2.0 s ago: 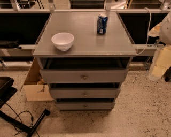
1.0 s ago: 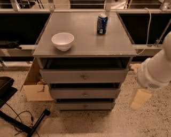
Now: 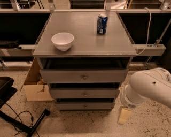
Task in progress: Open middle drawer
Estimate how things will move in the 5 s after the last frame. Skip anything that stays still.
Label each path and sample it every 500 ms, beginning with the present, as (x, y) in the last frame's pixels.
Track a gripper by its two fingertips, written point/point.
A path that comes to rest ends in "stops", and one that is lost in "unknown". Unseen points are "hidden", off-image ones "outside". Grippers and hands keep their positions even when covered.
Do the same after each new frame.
gray middle drawer: (85, 91) (85, 91) (85, 91) (85, 91) (85, 91) (85, 91) (85, 91) (85, 91) (85, 91) (85, 93) (85, 96)
robot gripper: (121, 123)/(120, 88) (115, 122)/(113, 90) (108, 118)/(106, 90) (105, 116)/(104, 89) (103, 113)/(102, 89) (100, 112)/(100, 89) (97, 109)/(97, 88) (97, 107)/(96, 88) (96, 105)/(96, 91) (98, 102)/(98, 97) (100, 103)/(100, 100)

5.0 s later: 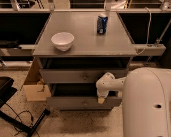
gray middle drawer: (85, 96) (85, 96) (85, 97) (85, 97) (85, 97) (85, 98) (85, 98) (85, 98) (85, 98) (85, 99) (85, 101)
robot gripper: (100, 103)/(100, 100) (101, 104)/(101, 101) (102, 105)/(102, 101) (103, 105)/(102, 102) (103, 106)/(102, 102) (103, 107)/(103, 102) (103, 110)/(103, 100) (103, 115)/(102, 96) (103, 115)/(102, 101) (103, 115)/(102, 106) (103, 117)/(103, 111)

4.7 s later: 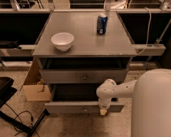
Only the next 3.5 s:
gray middle drawer: (85, 99) (85, 102) (85, 104) stops
robot gripper: (103, 115)/(102, 108) (104, 117)/(104, 112) (105, 120)/(105, 117) (106, 120)/(105, 117) (106, 120)/(106, 117) (106, 120)/(106, 117) (106, 123)/(105, 115) (106, 127)/(105, 109)

